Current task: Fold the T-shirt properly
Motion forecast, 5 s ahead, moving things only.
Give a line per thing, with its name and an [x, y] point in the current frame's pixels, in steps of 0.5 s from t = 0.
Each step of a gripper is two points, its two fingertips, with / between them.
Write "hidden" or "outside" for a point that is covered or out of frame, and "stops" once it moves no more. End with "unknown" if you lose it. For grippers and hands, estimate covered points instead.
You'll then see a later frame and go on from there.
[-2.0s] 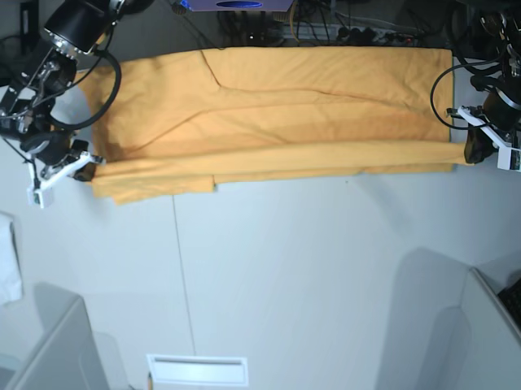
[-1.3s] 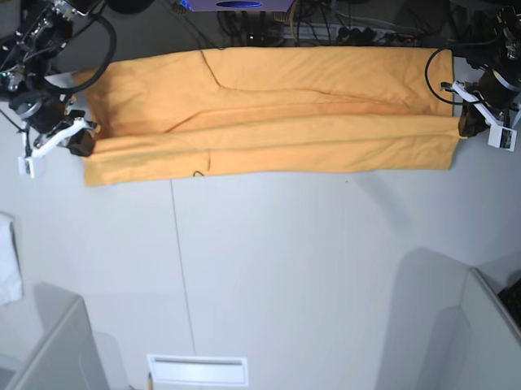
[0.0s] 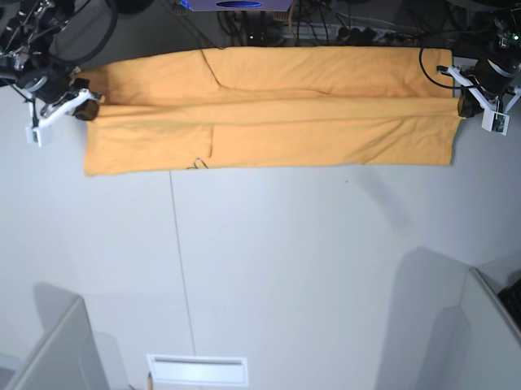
orange T-shirt: [268, 110] [270, 110] [270, 110] [270, 110] [273, 126] [279, 165] [281, 174] [282, 172] [282, 172] [282, 172] [297, 172]
robot's left gripper: [461, 114]/[460, 113] [482, 127]/[451, 122] [454, 112]/[454, 112] [458, 128]/[458, 128] [438, 120]/[438, 120] [440, 178]/[440, 178] [468, 194]/[467, 194] [503, 182]/[496, 184] [485, 173]/[458, 179] [462, 174]/[436, 180] [447, 173]/[445, 174]
robot's right gripper: [89, 122]/[89, 122] [80, 125]/[67, 120] [106, 125]/[105, 125] [97, 128]/[97, 127] [125, 121]/[124, 121] [137, 185]/[137, 185] [123, 203]/[122, 203] [128, 187]/[128, 187] [128, 187]/[128, 187] [128, 187]/[128, 187] [128, 180]/[128, 180]

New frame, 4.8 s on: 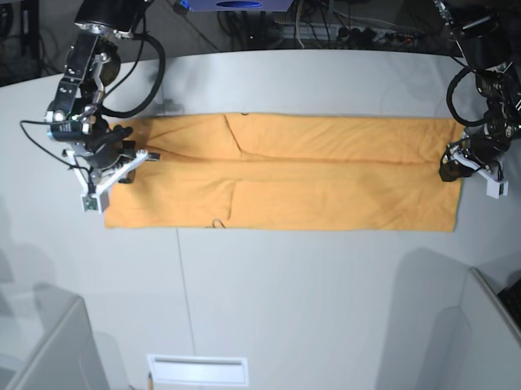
orange T-shirt: [282, 172] [318, 172] [319, 171] [307, 171] [296, 171] [293, 171] stops
robot's left gripper: [455, 174]/[441, 177] [470, 179]/[467, 180] [477, 183]/[475, 182] [419, 170]/[416, 169] [362, 167]/[360, 166] [336, 176]/[334, 175] [327, 179]/[324, 177] [324, 182]/[321, 181] [308, 182]/[283, 167] [363, 177]/[363, 177] [369, 171]/[369, 170]
robot's right gripper: [128, 185]/[128, 185] [130, 174]/[130, 174] [107, 168]/[107, 168] [108, 171]/[108, 171] [109, 172]/[109, 172] [111, 170]/[110, 170] [113, 166]/[113, 165] stops

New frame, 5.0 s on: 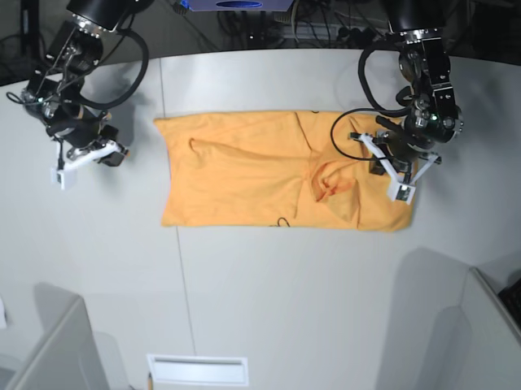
orange T-shirt: [291, 171] [291, 171] [291, 171] [291, 171] [291, 171] [291, 171] [291, 171] [291, 171] [291, 171] [291, 171] [273, 173]
robot's left gripper: [369, 171]/[369, 170] [299, 139]/[299, 139] [364, 171]/[363, 171] [370, 182]/[370, 182] [351, 199]/[351, 199] [308, 223]/[308, 223] [349, 207]/[349, 207] [471, 122]/[471, 122] [486, 126]/[486, 126] [486, 144]/[486, 144] [460, 173]/[459, 173]
robot's right gripper: [114, 167]/[114, 167] [114, 167]/[113, 167] [114, 167]/[113, 167] [114, 167]/[113, 167] [114, 167]/[114, 167] [113, 171]/[113, 171] [112, 171]/[112, 170] [157, 186]/[141, 174] [183, 182]/[166, 173] [213, 181]/[198, 172] [186, 177]/[185, 176]

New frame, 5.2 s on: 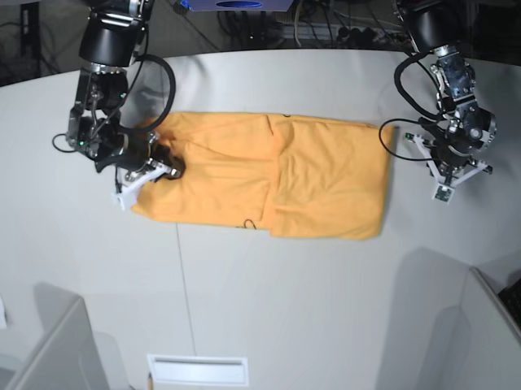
orange T-shirt: [265, 174] [289, 179] [293, 188] [296, 192] [299, 197] [301, 200] stops
robot's left gripper: [432, 175]/[432, 175] [398, 187]/[398, 187] [376, 189]/[376, 189] [349, 200]/[349, 200] [355, 201]/[355, 201] [370, 191]/[370, 191] [444, 162]/[444, 162] [466, 149]/[466, 149] [466, 150]/[466, 150] [479, 146]/[479, 146] [478, 143]/[478, 143]
robot's right gripper: [175, 178]/[173, 177] [214, 191]/[212, 190] [243, 222]/[241, 222] [261, 245]/[258, 245] [303, 241]/[301, 241] [312, 222]/[310, 222] [324, 215]/[299, 219] [342, 213]/[318, 219] [398, 188]/[375, 201] [288, 210]/[288, 210] [274, 210]/[274, 210]

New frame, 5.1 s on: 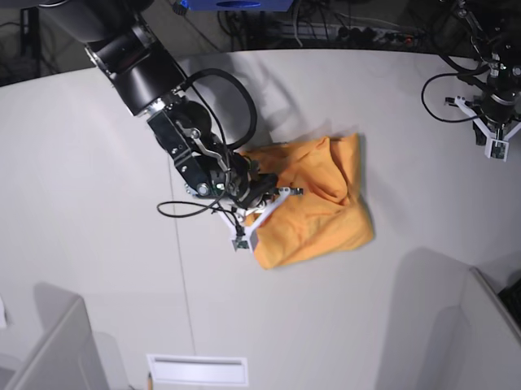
robot's left gripper: [478, 144]/[478, 144] [489, 141]/[489, 141] [489, 142]/[489, 142] [489, 143]/[489, 143] [489, 143]/[489, 143] [467, 147]/[467, 147] [475, 146]/[475, 146] [471, 140]/[471, 140] [435, 152]/[435, 152] [411, 180]/[383, 182] [364, 197]/[340, 204]
robot's right gripper: [269, 210]/[268, 210] [292, 218]/[292, 218] [328, 243]/[328, 243] [348, 259]/[348, 259] [341, 227]/[340, 227] [365, 227]/[364, 227] [309, 158]/[308, 158] [351, 142]/[351, 142] [302, 180]/[301, 180] [275, 170]/[275, 170] [275, 166]/[275, 166]

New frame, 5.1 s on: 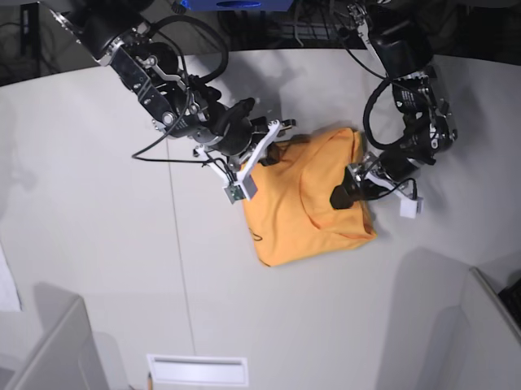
orange T-shirt: [304, 197] [295, 194] [287, 182] [280, 168] [273, 156] [250, 141] [243, 136] [244, 142] [245, 160] [242, 191] [242, 191]
robot's left gripper: [359, 198]/[336, 205] [333, 191]/[329, 192] [326, 182]/[321, 180] [298, 186]/[296, 180] [283, 186]/[285, 180] [246, 170]/[248, 164] [246, 171]/[248, 165] [242, 182]/[244, 176] [233, 240]/[242, 205] [254, 269]/[246, 230] [393, 213]/[393, 213]
robot's right gripper: [275, 166]/[275, 166] [241, 175]/[241, 175] [152, 152]/[152, 152] [137, 131]/[137, 131] [125, 113]/[125, 113] [136, 107]/[136, 107] [136, 107]/[136, 107] [137, 107]/[137, 107] [137, 108]/[137, 108] [132, 114]/[132, 114] [126, 131]/[126, 131]

